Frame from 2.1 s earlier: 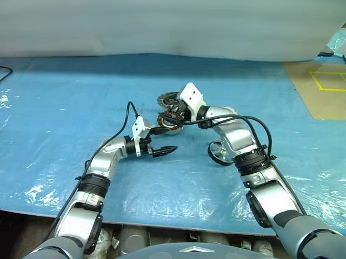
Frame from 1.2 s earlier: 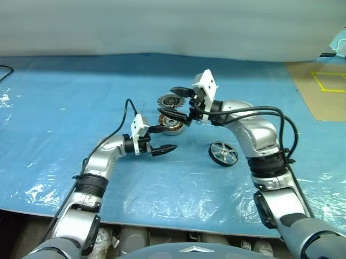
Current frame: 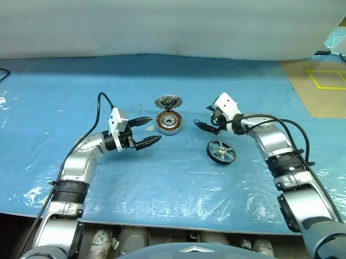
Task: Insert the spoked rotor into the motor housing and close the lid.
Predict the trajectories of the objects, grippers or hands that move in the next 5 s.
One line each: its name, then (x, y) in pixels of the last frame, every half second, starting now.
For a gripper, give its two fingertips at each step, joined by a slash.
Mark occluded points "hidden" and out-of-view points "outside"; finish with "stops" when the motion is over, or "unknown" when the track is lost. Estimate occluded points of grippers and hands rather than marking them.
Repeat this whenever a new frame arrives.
motor housing with copper coils: (170, 122) (170, 122) (170, 122) (169, 121) (170, 123) (172, 134) (173, 150) stops
round motor lid: (169, 101) (169, 101) (169, 101) (168, 100) (170, 102) (171, 112) (172, 128) stops
left gripper: (153, 119)/(162, 137) (142, 131)/(151, 149) (141, 134)/(150, 153) (144, 134)/(154, 153) (146, 135)/(156, 155) (149, 138)/(158, 157) (150, 140)/(158, 159) (151, 136)/(159, 156) (151, 133)/(158, 153) (150, 130)/(157, 151) (149, 131)/(156, 152)
right gripper: (206, 108)/(195, 123) (178, 112)/(177, 139) (172, 118)/(171, 142) (172, 115)/(172, 140) (172, 115)/(175, 135) (174, 126)/(177, 147) (175, 139)/(177, 166) (182, 138)/(184, 167) (198, 126)/(196, 147) (203, 112)/(193, 125) (200, 113)/(191, 126)

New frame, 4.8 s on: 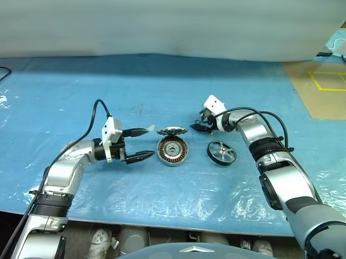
small black ring: (197, 121) (198, 122) (204, 124) (215, 128) (203, 142) (181, 148) (173, 148) stops
left gripper: (149, 131)/(156, 152) (149, 131)/(155, 152) (150, 134)/(157, 156) (153, 139)/(159, 162) (158, 147)/(161, 173) (154, 149)/(157, 177) (152, 147)/(156, 174) (154, 145)/(159, 172) (153, 145)/(159, 172) (152, 146)/(157, 172) (151, 147)/(156, 172)
right gripper: (200, 112)/(190, 126) (202, 114)/(193, 127) (206, 120)/(201, 128) (214, 125)/(212, 130) (202, 139)/(201, 145) (180, 143)/(179, 150) (172, 144)/(171, 150) (171, 144)/(170, 151) (171, 144)/(170, 151) (171, 144)/(170, 151) (167, 140)/(169, 152)

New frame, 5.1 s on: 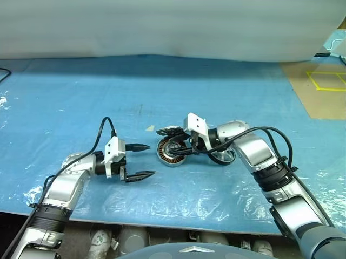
right gripper: (167, 140)/(168, 152) (168, 145)/(168, 148) (169, 142)/(169, 145) (169, 146)/(169, 148) (167, 146)/(167, 148) (169, 147)/(169, 150) (170, 147)/(170, 149) (168, 147)/(168, 149) stops

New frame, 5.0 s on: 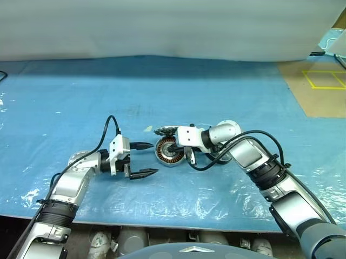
left gripper: (154, 146)/(159, 170) (154, 145)/(158, 169) (154, 144)/(159, 167) (157, 143)/(162, 167) (160, 142)/(166, 167) (169, 147)/(174, 173) (172, 148)/(176, 174) stops
right gripper: (167, 148)/(167, 151) (168, 143)/(168, 146) (168, 145)/(168, 148) (185, 138)/(185, 145) (203, 131)/(202, 142) (214, 133)/(216, 152) (222, 136)/(228, 156) (220, 137)/(228, 158) (218, 140)/(226, 160) (218, 144)/(223, 160) (218, 148)/(223, 158)

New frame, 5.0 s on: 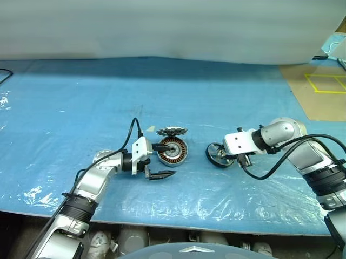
spoked rotor: (220, 155) (218, 154) (204, 154) (189, 156) (184, 155) (185, 153) (186, 151) (185, 151) (182, 151) (182, 151) (200, 147)
left gripper: (172, 148)/(177, 172) (170, 143)/(175, 167) (163, 137)/(168, 162) (159, 136)/(163, 161) (158, 137)/(162, 163) (159, 140)/(163, 166) stops
right gripper: (218, 148)/(223, 158) (217, 147)/(221, 156) (205, 146)/(206, 154) (193, 147)/(192, 153) (193, 145)/(190, 153) (197, 143)/(193, 155) (201, 141)/(195, 156) (192, 143)/(186, 158) (186, 144)/(181, 159) (184, 146)/(182, 156) (203, 143)/(200, 152)

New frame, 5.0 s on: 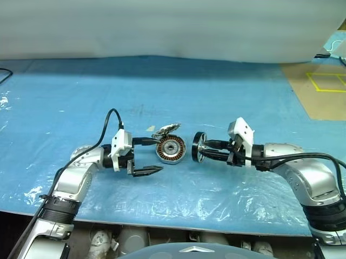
spoked rotor: (200, 147) (179, 144) (176, 143) (175, 139) (178, 143) (177, 143) (171, 147) stops
left gripper: (161, 141)/(164, 168) (159, 141)/(163, 167) (154, 144)/(158, 169) (157, 141)/(162, 166) stops
right gripper: (203, 143)/(200, 152) (183, 139)/(180, 148) (180, 138)/(177, 148) (179, 133)/(178, 144) (180, 136)/(181, 148) (180, 136)/(182, 149) (179, 138)/(182, 153) (177, 146)/(177, 151) (169, 141)/(169, 145) (167, 140)/(167, 143) (167, 139)/(167, 142)

